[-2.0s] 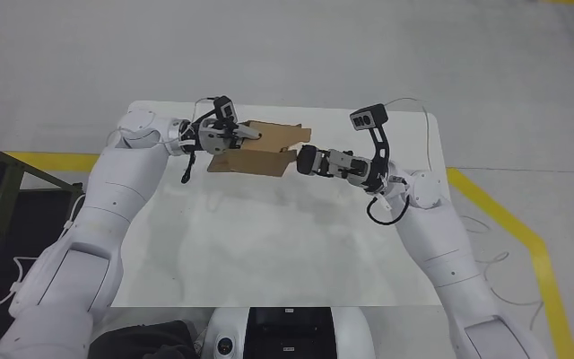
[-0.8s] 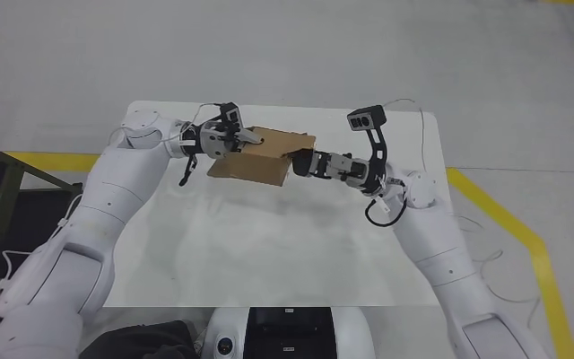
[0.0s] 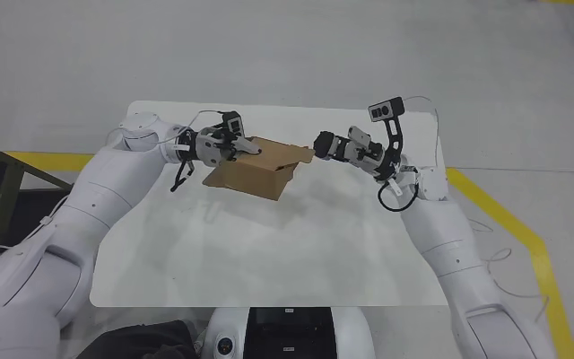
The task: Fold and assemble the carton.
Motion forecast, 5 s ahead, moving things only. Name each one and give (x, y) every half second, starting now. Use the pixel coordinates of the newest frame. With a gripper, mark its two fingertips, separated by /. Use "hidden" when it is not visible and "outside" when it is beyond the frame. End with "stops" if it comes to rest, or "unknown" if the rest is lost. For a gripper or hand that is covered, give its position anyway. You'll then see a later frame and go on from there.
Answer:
brown cardboard carton: (257, 167) (256, 166) (255, 161) (254, 155) (253, 152) (255, 150) (257, 153) (254, 151) stops
robot's left gripper: (262, 153)/(262, 153) (261, 152)/(261, 152) (261, 145)/(261, 144) (259, 142)/(259, 141) (257, 138)/(257, 138) (259, 137)/(258, 137) (261, 140)/(261, 139) (260, 139)/(260, 139) (257, 140)/(257, 140) (261, 147)/(261, 147) (261, 140)/(261, 140)
robot's right gripper: (353, 131)/(314, 141) (347, 140)/(299, 151) (334, 151)/(286, 163) (340, 143)/(292, 153) (347, 138)/(297, 149) (339, 131)/(292, 146) (325, 132)/(281, 149) (324, 134)/(280, 148) (356, 132)/(302, 141) (346, 134)/(300, 145) (324, 137)/(292, 149)

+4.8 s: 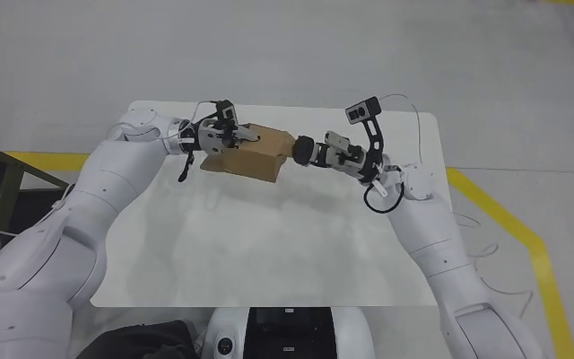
brown cardboard carton: (252, 153) (250, 153) (250, 155) (249, 156) (248, 153) (240, 149) (246, 158) (252, 167) (254, 172) (256, 178) (257, 179)
robot's left gripper: (261, 140)/(261, 139) (259, 140)/(259, 139) (261, 143)/(261, 143) (262, 144)/(261, 143) (257, 141)/(257, 140) (258, 142)/(258, 142) (270, 154)/(271, 154) (259, 165)/(281, 163) (243, 156)/(266, 136) (221, 134)/(211, 96) (204, 134)/(178, 93)
robot's right gripper: (330, 137)/(294, 149) (320, 138)/(288, 150) (311, 140)/(280, 154) (310, 137)/(276, 153) (316, 133)/(280, 149) (320, 139)/(292, 149) (344, 144)/(321, 147) (348, 147)/(327, 152) (334, 150)/(320, 154) (302, 155)/(308, 151) (280, 156)/(292, 158)

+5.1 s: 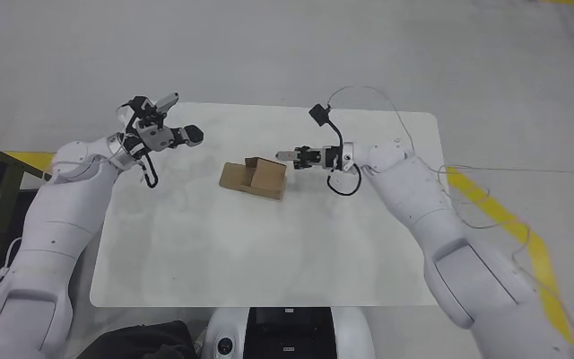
brown cardboard carton: (257, 179) (254, 180) (248, 184) (242, 189) (236, 193) (231, 197) (228, 200) (228, 200) (228, 200) (229, 199) (235, 198)
robot's left gripper: (202, 134)/(175, 93) (200, 135)/(171, 95) (196, 135)/(166, 96) (195, 134)/(163, 94) (195, 134)/(164, 93) (192, 134)/(159, 94) (186, 131)/(148, 91) (176, 132)/(135, 94) stops
robot's right gripper: (278, 156)/(290, 159) (267, 173)/(281, 176) (263, 189)/(276, 189) (256, 189)/(269, 188) (239, 223)/(251, 223) (238, 196)/(249, 195) (213, 180)/(231, 184) (201, 175)/(227, 180) (207, 156)/(235, 164) (199, 171)/(228, 177) (210, 161)/(244, 167)

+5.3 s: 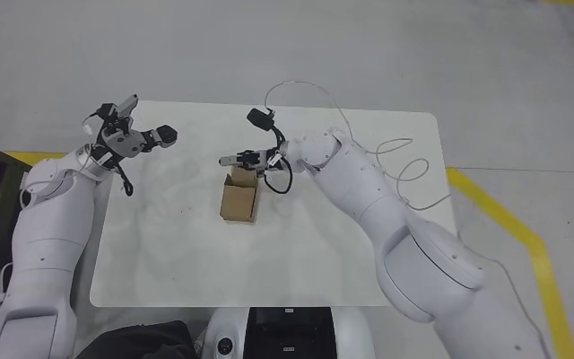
brown cardboard carton: (239, 197) (239, 197) (248, 197) (260, 200) (269, 204) (274, 208) (280, 212) (280, 212) (280, 212) (280, 212) (275, 206)
robot's left gripper: (176, 133)/(133, 95) (178, 133)/(136, 95) (177, 133)/(134, 96) (177, 133)/(134, 95) (179, 133)/(137, 94) (183, 131)/(143, 92) (190, 130)/(153, 89) (197, 131)/(163, 89) (201, 148)/(170, 102) (205, 149)/(175, 102) (208, 149)/(181, 102)
robot's right gripper: (220, 162)/(253, 169) (215, 164)/(244, 172) (222, 171)/(254, 177) (234, 174)/(265, 181) (253, 191)/(283, 199) (263, 211)/(283, 210) (279, 215)/(291, 189) (282, 218)/(296, 185) (298, 214)/(309, 174) (290, 206)/(297, 181) (284, 197)/(285, 196)

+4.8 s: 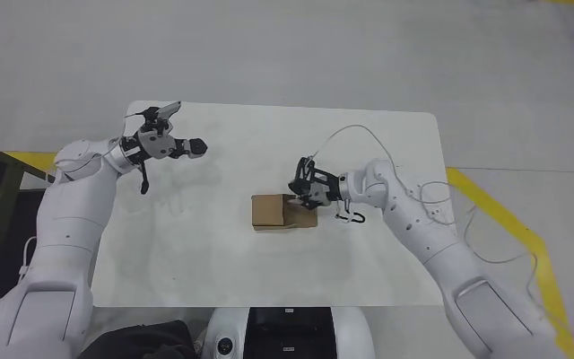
brown cardboard carton: (280, 212) (268, 198) (271, 184) (274, 170) (274, 167) (276, 167) (279, 166) (280, 163) (288, 162) (294, 161) (289, 163)
robot's left gripper: (206, 148)/(178, 101) (211, 156)/(189, 105) (225, 175)/(218, 122) (232, 191)/(233, 138) (219, 144)/(185, 109) (207, 114)/(185, 120) (206, 114)/(207, 141) (207, 115)/(210, 143) (209, 113)/(222, 151) (234, 128)/(246, 175) (245, 138)/(250, 191)
robot's right gripper: (288, 205)/(291, 189) (278, 184)/(279, 184) (283, 167)/(283, 167) (285, 155)/(286, 155) (286, 152)/(286, 151) (293, 156)/(294, 156) (297, 150)/(297, 150) (296, 150)/(296, 150) (310, 152)/(310, 151) (308, 146)/(308, 145) (304, 144)/(304, 143)

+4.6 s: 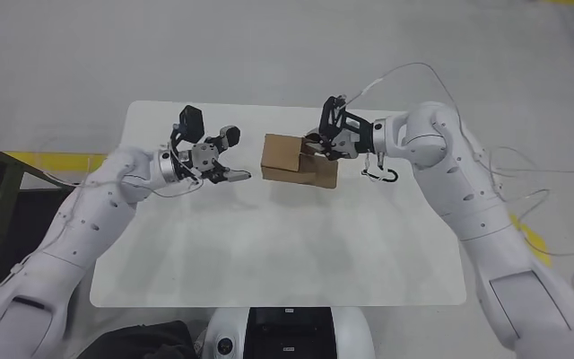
brown cardboard carton: (295, 161) (288, 163) (280, 166) (277, 167) (279, 168) (280, 168) (274, 164) stops
robot's left gripper: (239, 131)/(249, 179) (245, 138)/(249, 191) (249, 139)/(248, 194) (254, 143)/(252, 198) (259, 154)/(259, 185) (260, 155)/(259, 184) (255, 152)/(255, 179) (254, 151)/(255, 180) (258, 154)/(258, 183) stops
robot's right gripper: (306, 145)/(306, 145) (300, 146)/(301, 145) (291, 148)/(291, 148) (287, 151)/(287, 150) (285, 151)/(285, 150) (285, 151)/(285, 146) (297, 160)/(311, 111) (301, 179)/(312, 129) (294, 185)/(303, 133) (289, 192)/(294, 142) (284, 174)/(284, 170)

